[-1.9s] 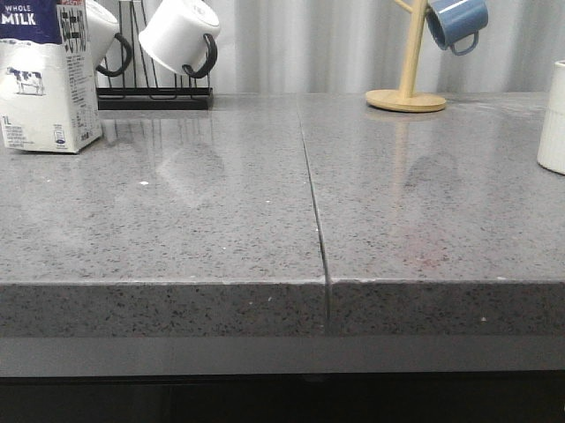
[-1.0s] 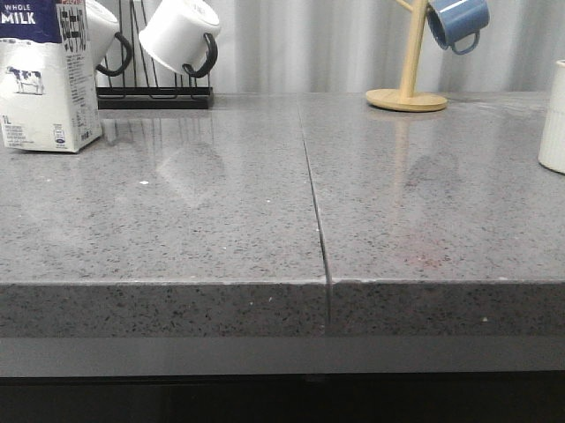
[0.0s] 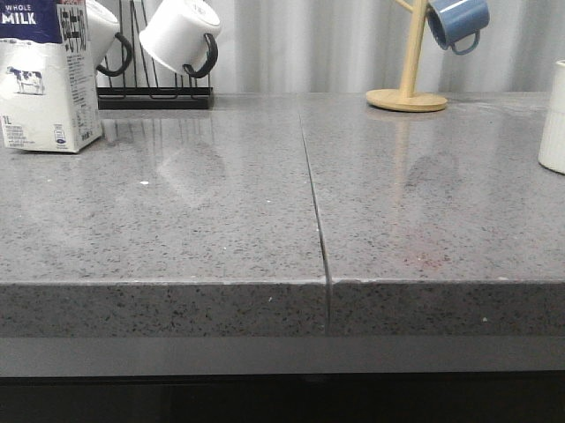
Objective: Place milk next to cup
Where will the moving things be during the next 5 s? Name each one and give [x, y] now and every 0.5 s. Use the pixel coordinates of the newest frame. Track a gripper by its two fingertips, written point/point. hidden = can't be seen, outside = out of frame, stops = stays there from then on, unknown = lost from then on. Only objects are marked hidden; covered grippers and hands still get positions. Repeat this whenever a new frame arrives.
cream HOME mug: [563, 115] [563, 115] [563, 115] [563, 115] [563, 114] [507, 102] [351, 82] [318, 113] stops
robot's right gripper: outside outside outside outside outside [553, 89]/[557, 89] [391, 69]/[394, 69] [359, 98]/[362, 98] [354, 108]/[371, 109] [406, 100]/[424, 100] [552, 59]/[552, 59]

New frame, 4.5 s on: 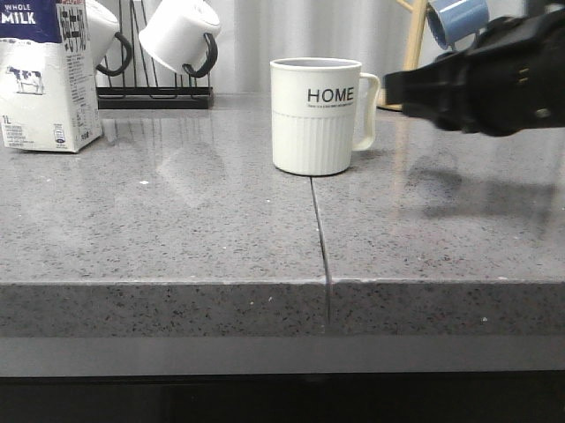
blue and white milk carton: [45, 63] [45, 63] [45, 63] [45, 63] [45, 63] [45, 63] [45, 63] [45, 63] [46, 60] [109, 46] [187, 57]
robot's left gripper: outside outside outside outside outside outside outside outside/[45, 27] [4, 33]/[48, 30] outside [156, 14]/[199, 4]
robot's right gripper: [410, 97]/[427, 97] [558, 58]/[558, 58] outside outside stops

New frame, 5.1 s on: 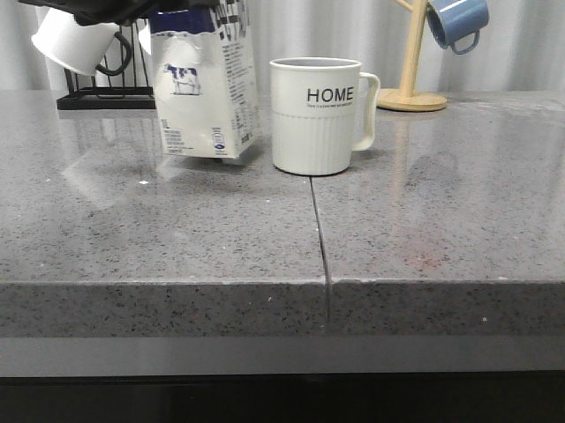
blue and white milk carton: [203, 62] [214, 71] [221, 74] stops
robot's left gripper: [168, 11]/[211, 1] [175, 24]/[229, 13] outside outside outside outside outside outside stops

